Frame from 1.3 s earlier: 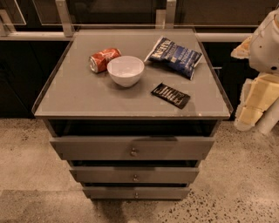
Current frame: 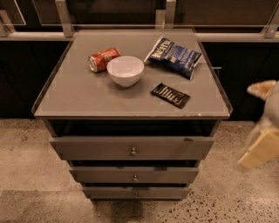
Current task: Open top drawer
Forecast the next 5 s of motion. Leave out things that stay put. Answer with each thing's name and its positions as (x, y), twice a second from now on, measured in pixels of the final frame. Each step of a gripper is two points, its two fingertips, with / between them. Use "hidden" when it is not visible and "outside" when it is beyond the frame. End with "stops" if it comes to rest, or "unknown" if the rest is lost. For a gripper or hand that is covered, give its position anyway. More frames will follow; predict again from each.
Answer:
white gripper with yellow fingers: (248, 90)/(240, 168) (240, 122)/(227, 193) (231, 135)/(217, 200) (221, 138)/(207, 198) (209, 138)/(195, 194) (201, 138)/(186, 190) (195, 133)/(180, 181) (188, 128)/(174, 171) (186, 129)/(172, 169) (186, 128)/(171, 168) (186, 130)/(171, 172)

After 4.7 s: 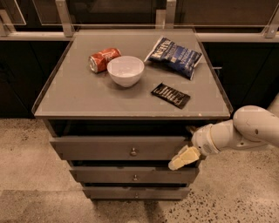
gray top drawer: (133, 143) (133, 144) (132, 147) (132, 151) (132, 153) (132, 153) (132, 153) (132, 153) (132, 153) (132, 156) (132, 159)
white gripper with yellow fingers: (186, 128)/(170, 167) (186, 130)/(172, 173) (187, 134)/(176, 180) (187, 140)/(182, 190) (189, 145)/(187, 199) (188, 142)/(185, 195) (181, 136)/(178, 186) (176, 138)/(174, 186) (173, 141)/(172, 190) (178, 145)/(178, 196) (183, 149)/(184, 203)

